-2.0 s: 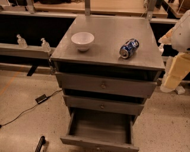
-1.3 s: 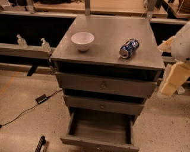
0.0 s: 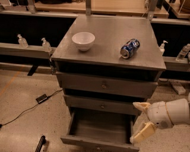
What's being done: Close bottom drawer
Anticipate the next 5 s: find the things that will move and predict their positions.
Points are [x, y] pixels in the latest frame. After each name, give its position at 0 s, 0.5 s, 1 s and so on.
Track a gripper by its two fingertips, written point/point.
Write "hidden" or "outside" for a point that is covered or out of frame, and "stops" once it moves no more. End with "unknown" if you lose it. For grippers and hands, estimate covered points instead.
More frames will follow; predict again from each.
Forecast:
robot gripper with yellow fingers: [133, 104]/[132, 141] [125, 115]/[127, 146] [117, 126]/[123, 151] [117, 129]/[121, 151] [117, 132]/[120, 151] [117, 134]/[119, 151] [119, 133]/[121, 151] [117, 141]/[117, 151] [115, 150]/[115, 151] stops

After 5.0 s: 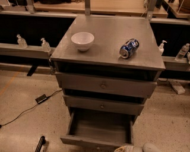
gray wooden drawer: [100, 130] [100, 129] [100, 127] [100, 126] [100, 126] [100, 126] [101, 125] [101, 122] stops
robot gripper with yellow fingers: [114, 151]/[114, 151] [114, 149]/[114, 151] [113, 148]/[113, 150] [113, 148]/[113, 150] [112, 149]/[112, 151] [111, 146]/[111, 148] [110, 143]/[110, 144] [111, 139]/[111, 141] [111, 141]/[111, 143] [113, 145]/[113, 147] [112, 145]/[112, 146]

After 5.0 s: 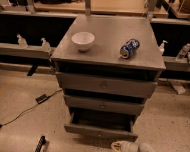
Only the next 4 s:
gray wooden drawer: [101, 122] [102, 121] [102, 119] [102, 118] [102, 116] stops
robot gripper with yellow fingers: [112, 145]/[112, 146] [105, 137]/[105, 139] [103, 133]/[103, 134] [104, 130]/[104, 131] [105, 127]/[105, 129] [104, 125]/[104, 127] [104, 124]/[104, 125] [106, 124]/[106, 125] [109, 123]/[109, 125]

